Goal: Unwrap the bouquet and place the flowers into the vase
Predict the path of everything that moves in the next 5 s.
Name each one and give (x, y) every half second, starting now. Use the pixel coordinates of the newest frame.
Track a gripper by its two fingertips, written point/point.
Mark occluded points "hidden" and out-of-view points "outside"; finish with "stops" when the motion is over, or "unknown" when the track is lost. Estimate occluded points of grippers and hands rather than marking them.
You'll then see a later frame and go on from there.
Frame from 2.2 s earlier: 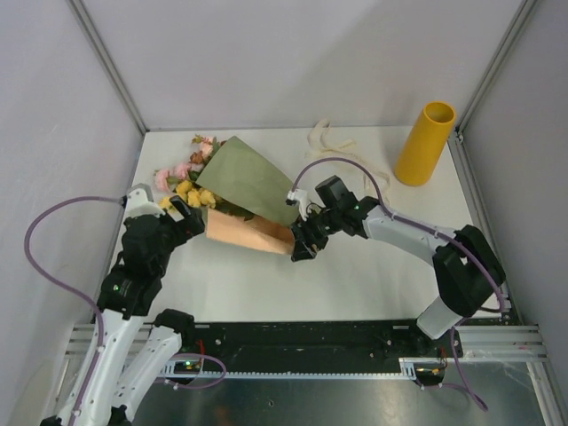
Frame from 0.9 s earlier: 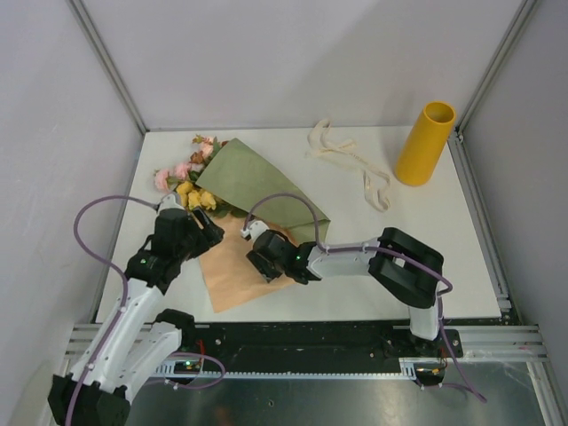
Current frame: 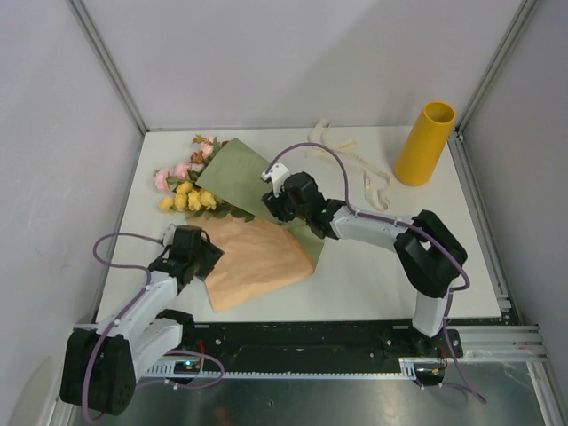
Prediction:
green and orange wrapping paper: (255, 225) (255, 225) (255, 224) (261, 216) (264, 210) (264, 211) (265, 212) (266, 211) (268, 211) (267, 211) (272, 211)
robot's left gripper: (212, 265)/(222, 251) (212, 265)/(220, 251) (212, 266)/(219, 251) (206, 268)/(214, 253) (202, 268)/(210, 253) (182, 233)/(198, 218) (179, 240)/(206, 226) (178, 240)/(205, 226) (177, 241)/(204, 227) stops
robot's right gripper: (271, 211)/(283, 199) (262, 223)/(273, 208) (274, 201)/(274, 201) (296, 157)/(297, 157) (321, 164)/(329, 162) (310, 165)/(330, 162) (276, 203)/(297, 192) (305, 202)/(324, 192) (340, 205)/(364, 196) (310, 190)/(318, 187) (323, 211)/(329, 209)

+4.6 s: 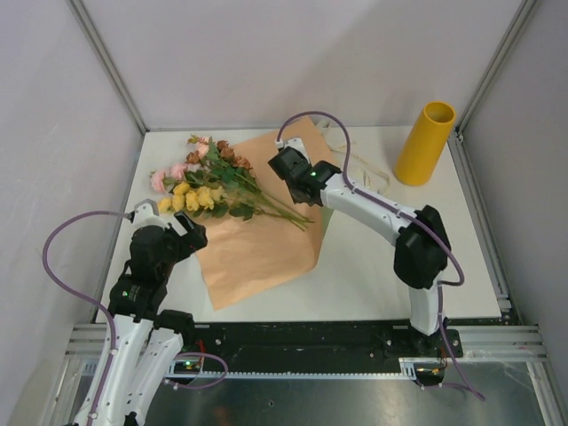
peach rose stem: (231, 171) (231, 171) (231, 171) (231, 171) (231, 171) (231, 171) (231, 171) (231, 171) (237, 166) (246, 155) (236, 161)
robot's left gripper: (174, 241)/(202, 227) (173, 241)/(200, 227) (173, 241)/(200, 227) (173, 241)/(200, 227) (177, 240)/(205, 227) (190, 238)/(217, 230) stops
robot's right gripper: (303, 193)/(311, 190) (341, 225)/(346, 224) (348, 241)/(353, 240) (346, 235)/(354, 234) (299, 179)/(309, 175) (272, 182)/(280, 179) (269, 193)/(276, 191) (269, 197)/(274, 195) (269, 194)/(269, 194) (272, 183)/(272, 183) (271, 180)/(271, 180)

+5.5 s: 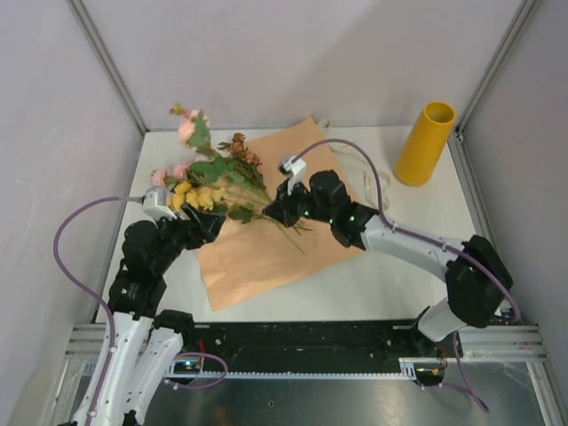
peach rose stem: (224, 169) (225, 173) (227, 177) (226, 176) (267, 146) (367, 85) (434, 47) (474, 18) (460, 28) (449, 65) (451, 82)
robot's left gripper: (204, 220)/(223, 215) (229, 197)/(235, 195) (251, 199)/(251, 199) (250, 196)/(250, 196) (240, 208)/(260, 209) (213, 224)/(238, 229) (202, 224)/(230, 228) (198, 224)/(226, 229) stops
robot's right gripper: (264, 210)/(264, 210) (262, 233)/(262, 233) (262, 231)/(270, 221) (251, 218)/(254, 214) (278, 181)/(278, 181) (357, 119)/(357, 119) (442, 63)/(442, 63) (467, 29)/(467, 29) (452, 51)/(452, 51) (434, 89)/(442, 89) (422, 95)/(439, 97)

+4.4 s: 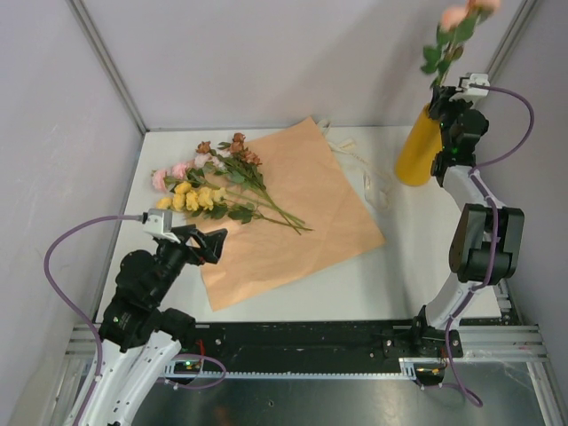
peach rose stem: (449, 62) (451, 82) stops
robot's left gripper: (196, 225)/(225, 229) (196, 225)/(225, 229) (192, 226)/(221, 229) (189, 228)/(219, 229) (190, 228)/(220, 229) (189, 228)/(219, 229) (185, 228)/(215, 227) (189, 234)/(216, 225) (214, 214)/(232, 200) (232, 211)/(246, 196) (240, 202)/(243, 198)
robot's right gripper: (437, 86)/(442, 86) (422, 94)/(441, 96) (362, 122)/(376, 122) (290, 195)/(300, 192) (278, 209)/(285, 207) (278, 214)/(282, 212) (276, 209)/(276, 209) (272, 206)/(272, 206) (264, 206)/(264, 206) (260, 211)/(260, 211) (256, 215)/(256, 215)

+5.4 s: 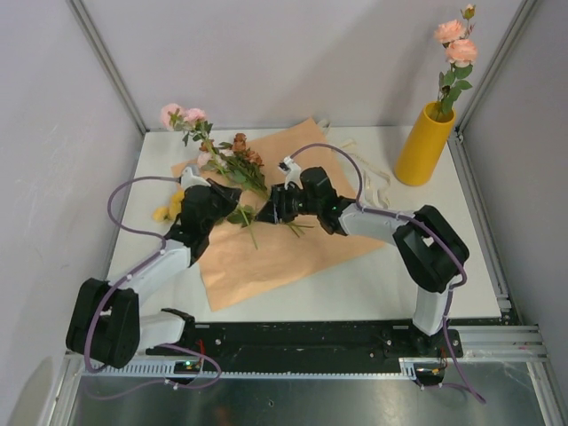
pink rose stem: (207, 163) (219, 138) (242, 154) (246, 159) (315, 98) (397, 55) (478, 24) (484, 18) (486, 16) (466, 51) (442, 68)
robot's left gripper: (239, 189)/(239, 189) (236, 195)/(236, 195) (243, 225)/(243, 225) (245, 238)/(245, 238) (227, 236)/(251, 244) (214, 232)/(240, 238) (213, 232)/(239, 238) stops
robot's right gripper: (256, 217)/(263, 215) (263, 199)/(276, 194) (252, 195)/(262, 191) (236, 184)/(237, 183) (281, 145)/(281, 145) (427, 37)/(427, 37) (470, 21)/(470, 21) (472, 25)/(473, 25) (480, 24)/(481, 24) (458, 64)/(460, 64) (436, 93)/(456, 95)

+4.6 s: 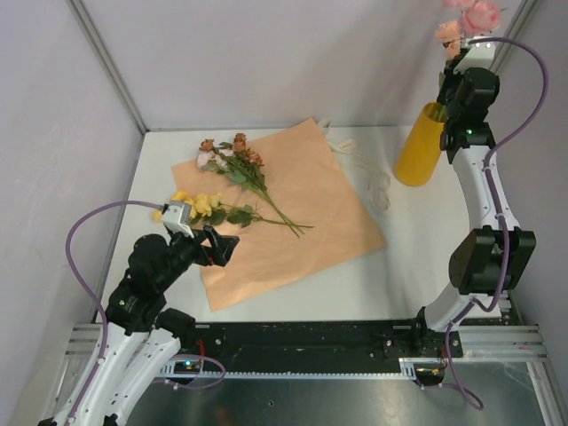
pink rose stem: (460, 60) (435, 71) stops
yellow flower stem: (217, 212) (217, 212) (217, 212) (217, 212) (217, 212) (218, 212) (220, 211) (221, 205) (221, 167) (256, 97) (371, 31)
robot's left gripper: (210, 231)/(237, 237) (209, 232)/(236, 237) (200, 232)/(228, 234) (194, 231)/(224, 233) (188, 230)/(218, 231) stops
robot's right gripper: (450, 77)/(455, 77) (433, 96)/(455, 99) (352, 146)/(368, 146) (287, 211)/(296, 208) (261, 219)/(268, 212) (248, 220)/(255, 212) (250, 221)/(255, 216) (250, 220)/(250, 220) (246, 187)/(246, 187) (287, 124)/(287, 124) (392, 53)/(392, 53)

